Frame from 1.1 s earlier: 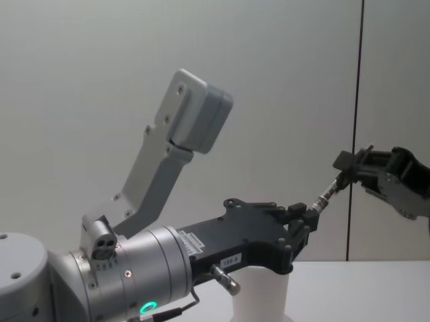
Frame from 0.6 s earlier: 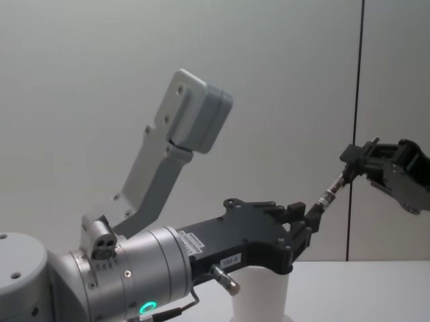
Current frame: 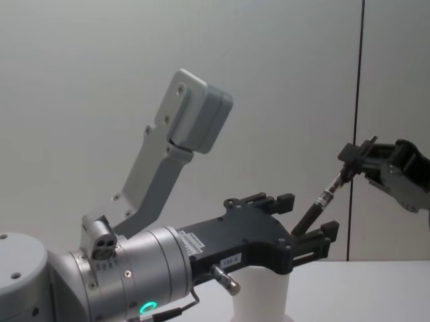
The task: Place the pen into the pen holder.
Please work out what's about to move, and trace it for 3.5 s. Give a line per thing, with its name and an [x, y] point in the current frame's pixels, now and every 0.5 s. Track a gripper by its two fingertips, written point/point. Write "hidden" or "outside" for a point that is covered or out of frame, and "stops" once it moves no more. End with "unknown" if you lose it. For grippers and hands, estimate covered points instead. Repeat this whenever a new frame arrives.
black and silver pen: [331, 191] [333, 184] [331, 176] [315, 184] [297, 195] [282, 204] hidden hidden
left gripper: [292, 201]/[335, 225] [285, 198]/[341, 230] stops
right gripper: [342, 152]/[347, 158] [341, 146]/[346, 150] [335, 139]/[341, 142] [317, 147]/[323, 149] [295, 159]/[301, 160] [275, 170]/[283, 170] [265, 177]/[276, 180] [255, 184]/[270, 190]

